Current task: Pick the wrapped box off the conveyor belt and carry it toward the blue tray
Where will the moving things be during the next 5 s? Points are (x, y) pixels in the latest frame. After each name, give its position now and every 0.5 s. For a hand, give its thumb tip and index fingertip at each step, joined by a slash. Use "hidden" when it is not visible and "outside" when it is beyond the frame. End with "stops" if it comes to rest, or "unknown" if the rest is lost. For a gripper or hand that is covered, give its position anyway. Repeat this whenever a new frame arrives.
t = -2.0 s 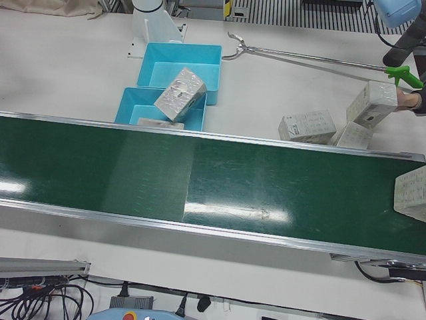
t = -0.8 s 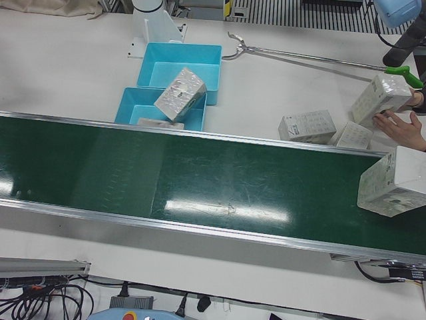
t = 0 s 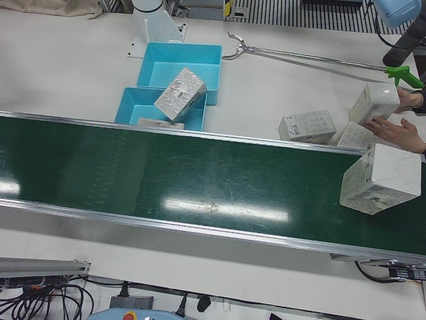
white plastic-wrapped box: (381, 179) (368, 177) (354, 175) (340, 174) (327, 172) (313, 171) (301, 169) (289, 168) (272, 166) (260, 165) (247, 163)
white plastic-wrapped box: (374, 105) (380, 104) (385, 104) (389, 103) (386, 104) (382, 105) (388, 108) (398, 112) (410, 126) (411, 119) (411, 114)
metal reacher tool with green handle: (323, 60) (323, 60) (323, 60) (323, 60) (323, 60) (323, 60) (323, 60) (323, 58) (322, 43) (318, 44) (315, 45)
human hand on the right: (393, 101)/(379, 93) (395, 101)/(374, 97) (397, 101)/(368, 101) (399, 101)/(365, 103) (400, 101)/(371, 100) (401, 102)/(378, 97) (407, 91)/(391, 79) (414, 77)/(404, 60) (412, 63)/(401, 66) (412, 40)/(403, 52) (413, 26)/(405, 42)
human hand on the left: (402, 119)/(374, 117) (401, 117)/(373, 116) (399, 115)/(373, 115) (398, 113)/(372, 115) (400, 113)/(372, 117) (402, 112)/(372, 119) (406, 115)/(379, 123) (410, 120)/(387, 127) (414, 132)/(390, 132) (420, 129)/(399, 127) (424, 126)/(403, 123)

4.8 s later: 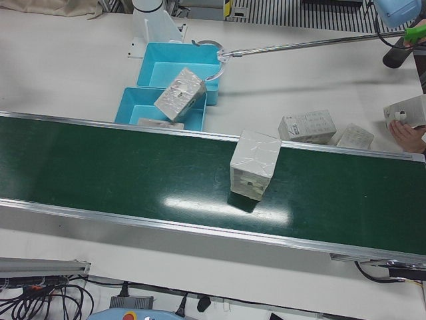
white plastic-wrapped box: (255, 164) (240, 162) (224, 160) (209, 159) (197, 157) (184, 156) (170, 155) (157, 153) (147, 152) (136, 150) (124, 149)
white plastic-wrapped box: (180, 94) (180, 94) (179, 95) (179, 95) (178, 97) (178, 92) (182, 75) (184, 61) (177, 65) (170, 68) (168, 69)
white plastic-wrapped box: (411, 115) (411, 113) (411, 112) (411, 111) (412, 106) (411, 104) (407, 104) (404, 105) (400, 105) (396, 105) (391, 105)
metal reacher tool with green handle: (315, 45) (314, 46) (312, 47) (310, 49) (309, 49) (313, 46) (327, 39) (339, 34) (331, 43) (324, 52) (322, 55)
human hand on the right: (413, 28)/(405, 45) (413, 25)/(405, 40) (414, 22)/(405, 36) (414, 19)/(405, 31) (413, 16)/(403, 28) (415, 23)/(405, 35) (420, 46)/(414, 59) (424, 68)/(419, 82) (410, 82)/(397, 94) (397, 96)/(375, 107) (393, 102)/(366, 111)
human hand on the left: (424, 127)/(403, 124) (424, 126)/(403, 122) (424, 125)/(403, 121) (424, 125)/(403, 119) (424, 122)/(405, 115) (424, 120)/(404, 113) (424, 118)/(397, 116) (424, 117)/(390, 118) (420, 116)/(385, 118) (416, 115)/(380, 119) (410, 115)/(375, 121)

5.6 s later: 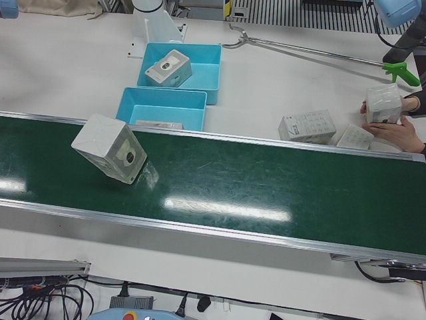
white plastic-wrapped box: (110, 148) (99, 147) (88, 146) (78, 145) (68, 143) (57, 142) (45, 141) (34, 139) (25, 138) (19, 136) (22, 132)
white plastic-wrapped box: (383, 105) (381, 106) (379, 107) (376, 108) (389, 102) (390, 101) (381, 107) (371, 112) (368, 112) (371, 108) (369, 107)
white five-fingered robot hand: outside outside outside outside outside outside outside (26, 104)/(5, 162) (30, 108)/(10, 164) (38, 117)/(19, 167) (35, 110)/(24, 147)
human hand on the right: (393, 105)/(361, 112) (394, 103)/(367, 106) (394, 102)/(373, 100) (395, 100)/(379, 94) (404, 100)/(386, 93) (403, 100)/(386, 94) (395, 100)/(379, 95) (388, 101)/(373, 96) (386, 101)/(372, 95) (391, 101)/(376, 94) (387, 103)/(373, 97)
human hand on the left: (402, 116)/(370, 124) (404, 115)/(373, 122) (406, 115)/(376, 119) (407, 114)/(379, 117) (408, 115)/(385, 115) (406, 117)/(384, 116) (401, 118)/(378, 118) (396, 119)/(371, 120) (393, 120)/(372, 119) (393, 119)/(381, 116) (385, 122)/(365, 126)

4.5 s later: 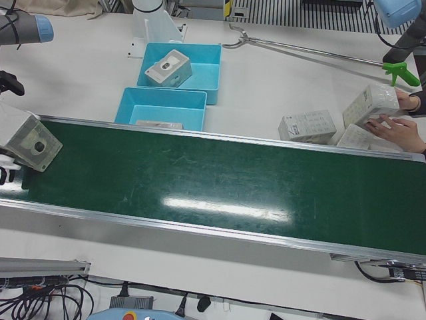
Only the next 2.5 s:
white plastic-wrapped box: (18, 135) (22, 131) (50, 93) (78, 55) (110, 66) (141, 79)
white plastic-wrapped box: (371, 107) (369, 107) (375, 108) (381, 109) hidden hidden
white five-fingered robot hand: (39, 117)/(20, 167) (35, 109)/(25, 145) (61, 71)/(56, 108) (88, 34)/(87, 71) (104, 29)/(106, 77) (118, 25)/(124, 84)
human hand on the right: (391, 101)/(376, 93) (387, 103)/(373, 97) (390, 102)/(373, 96) (393, 100)/(374, 94) (386, 101)/(371, 96) (379, 102)/(368, 98)
human hand on the left: (393, 119)/(381, 116) (384, 123)/(364, 127) (393, 121)/(368, 123) (401, 119)/(373, 120) (410, 128)/(394, 137) (420, 138)/(416, 154)

